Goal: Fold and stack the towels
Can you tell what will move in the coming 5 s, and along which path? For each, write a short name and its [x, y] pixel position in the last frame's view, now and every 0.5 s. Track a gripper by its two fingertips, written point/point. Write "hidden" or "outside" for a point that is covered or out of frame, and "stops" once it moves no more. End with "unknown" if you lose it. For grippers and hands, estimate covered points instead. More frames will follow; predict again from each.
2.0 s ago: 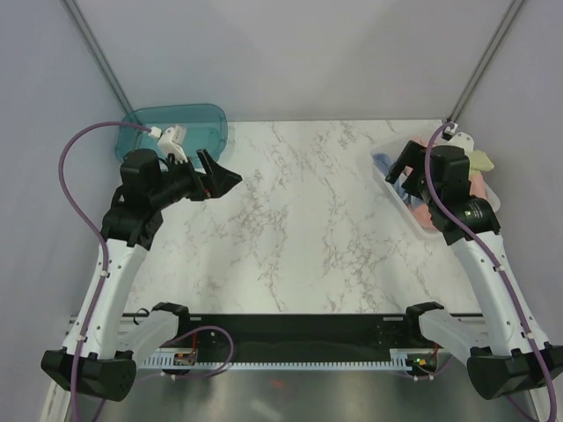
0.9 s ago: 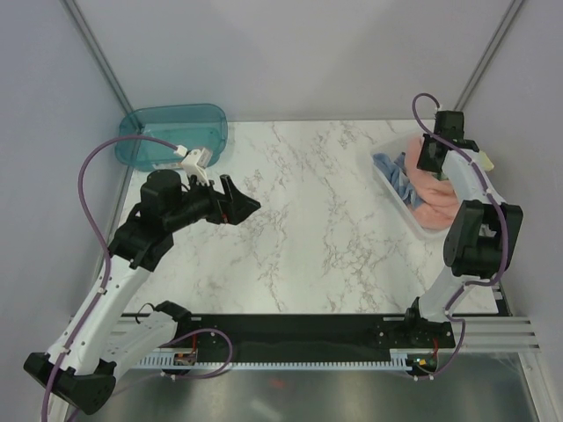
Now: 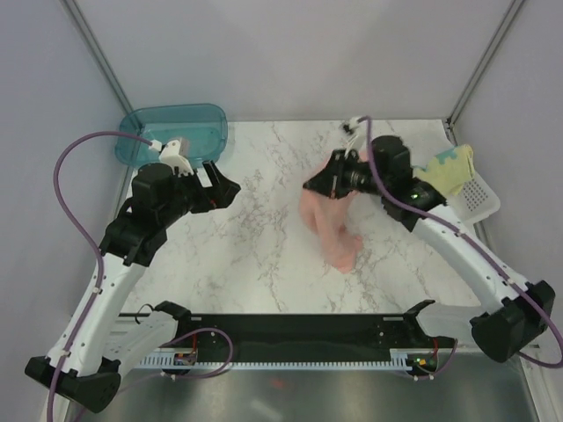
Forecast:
pink towel: [333, 215] [323, 242] [325, 229] [324, 229] [321, 231] [306, 236] stops
robot's left gripper: [211, 190]/[238, 185] [220, 198]/[246, 192] [278, 186]/[297, 183] [306, 207]/[321, 206] [292, 219]/[292, 219] [260, 227]/[278, 224] [238, 200]/[256, 193] [245, 198]/[262, 191] [258, 183]/[274, 178] [252, 195]/[268, 189] [255, 184]/[270, 179]
robot's right gripper: [305, 184]/[305, 184] [305, 202]/[320, 201] [340, 185]/[350, 185] [347, 183]/[359, 183] [365, 181]/[377, 180] [372, 180]/[382, 178] [397, 173]/[397, 173] [423, 171]/[424, 171] [328, 161]/[338, 158] [300, 186]/[309, 182] [325, 184]/[329, 183]

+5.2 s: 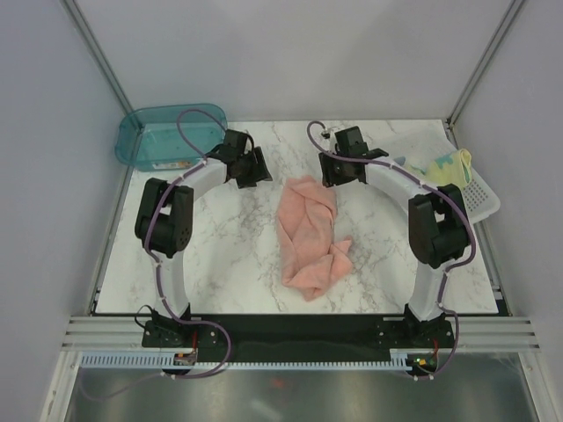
robot's left gripper: [256, 184]/[271, 179] [237, 201]/[250, 191] [236, 201]/[249, 191] [259, 176]/[274, 169] [282, 181]/[297, 178] [297, 180]/[297, 180] [264, 174]/[264, 174] [264, 195]/[264, 195] [265, 197]/[265, 197] [260, 192]/[260, 192] [259, 190]/[259, 190]
robot's right gripper: [323, 183]/[334, 180] [289, 179]/[298, 170] [294, 188]/[294, 188] [337, 165]/[337, 165] [342, 177]/[342, 177] [341, 175]/[341, 175] [338, 181]/[338, 181] [330, 154]/[344, 156] [301, 178]/[313, 179] [299, 183]/[305, 184] [298, 186]/[299, 186]

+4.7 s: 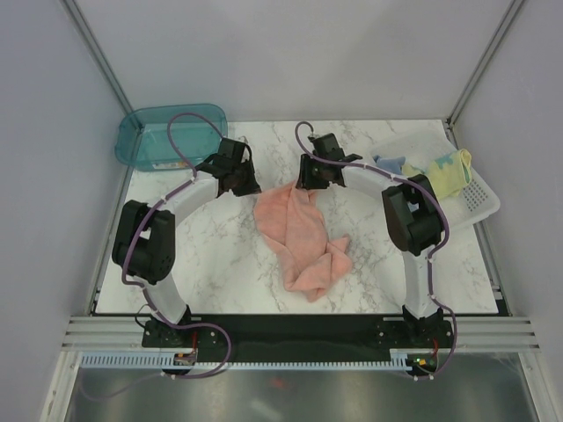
pink towel: [301, 240] [299, 239] [298, 238] [298, 238] [298, 239] [299, 240] [299, 240] [299, 239] [299, 239] [300, 238] [300, 225]
robot's left gripper: [260, 190]/[260, 190] [255, 192]/[255, 192] [246, 197]/[246, 197] [249, 197]/[249, 197] [250, 197]/[250, 197] [244, 202]/[256, 199] [250, 208]/[266, 206] [257, 200]/[270, 206] [262, 215]/[267, 227] [266, 217]/[268, 223] [259, 187]/[259, 187]
robot's right gripper: [298, 187]/[307, 187] [310, 196]/[310, 196] [345, 228]/[351, 229] [325, 179]/[335, 190] [331, 180]/[338, 192] [337, 189]/[337, 189] [339, 192]/[339, 192] [337, 192]/[337, 192] [331, 187]/[331, 187] [334, 184]/[334, 184] [340, 168]/[340, 168]

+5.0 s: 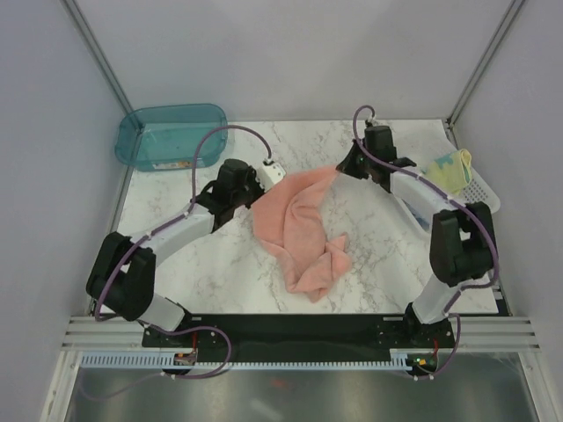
pink towel: [299, 230] [305, 168] [306, 185] [307, 183] [307, 181] [306, 172] [296, 140] [300, 174] [300, 185] [291, 179] [292, 152]
robot's left gripper: [259, 186]/[259, 186] [214, 99]/[214, 99] [194, 141]/[194, 141] [187, 142]/[187, 142] [180, 156]/[180, 156] [225, 60]/[225, 60] [212, 65]/[212, 65] [165, 118]/[165, 118] [189, 50]/[189, 50] [230, 49]/[230, 49] [243, 59]/[243, 59]
robot's right gripper: [340, 168]/[340, 168] [396, 80]/[396, 80] [434, 126]/[434, 126] [454, 121]/[454, 121] [484, 144]/[484, 144] [378, 52]/[378, 52] [379, 61]/[379, 61] [440, 115]/[440, 115] [414, 38]/[414, 38] [348, 49]/[348, 49] [345, 54]/[345, 54]

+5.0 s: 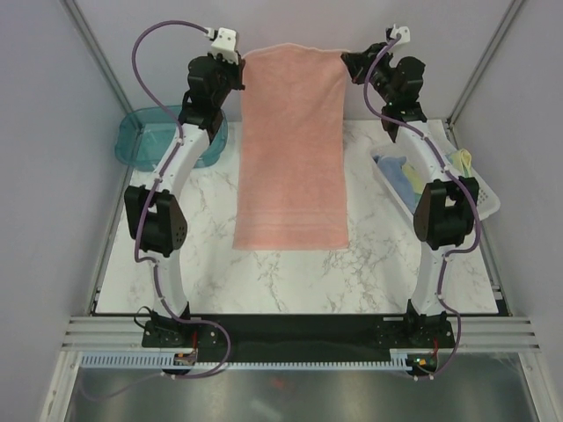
pink towel: [292, 150] [292, 180] [292, 197] [292, 199] [293, 206] stops
robot's left gripper: [244, 61]/[244, 61] [246, 112]/[246, 112] [244, 146]/[244, 146] [247, 179]/[247, 179] [245, 205]/[246, 206] [229, 213]/[245, 219] [222, 215]/[240, 208] [237, 214]/[251, 211] [240, 217]/[251, 215] [242, 218]/[249, 217] [244, 218]/[244, 218]
robot's right gripper: [344, 55]/[344, 55] [340, 110]/[340, 110] [346, 141]/[346, 141] [341, 180]/[341, 180] [342, 203]/[342, 203] [350, 226]/[361, 227] [348, 211]/[358, 217] [329, 201]/[340, 201] [335, 209]/[347, 207] [338, 213]/[348, 211] [345, 209]/[345, 209]

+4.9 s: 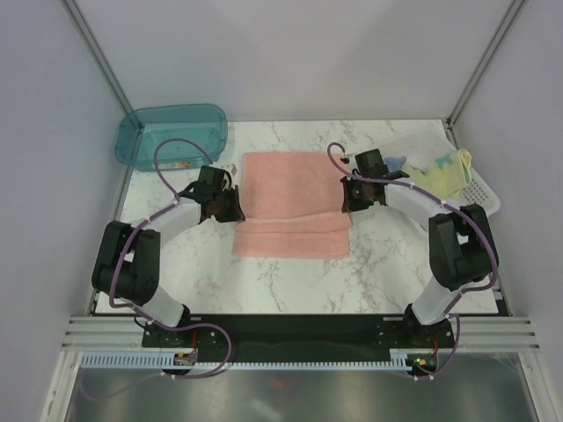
pink towel: [293, 206] [293, 206] [293, 206] [292, 208] [293, 216] [294, 220] [293, 217] [292, 207] [292, 200] stops
robot's left gripper: [244, 218]/[244, 218] [239, 206]/[239, 206] [238, 218]/[238, 218] [236, 219]/[236, 219] [238, 243]/[238, 243] [221, 242]/[233, 239] [237, 230]/[247, 227] [238, 209]/[248, 207] [230, 225]/[241, 222] [233, 233]/[244, 229] [236, 231]/[242, 229]
robot's right gripper: [344, 210]/[344, 210] [351, 200]/[351, 200] [346, 229]/[346, 229] [349, 220]/[349, 220] [348, 248]/[348, 248] [349, 250]/[356, 252] [344, 234]/[351, 237] [337, 206]/[343, 208] [347, 221]/[354, 226] [344, 230]/[351, 236] [344, 232]/[350, 238]

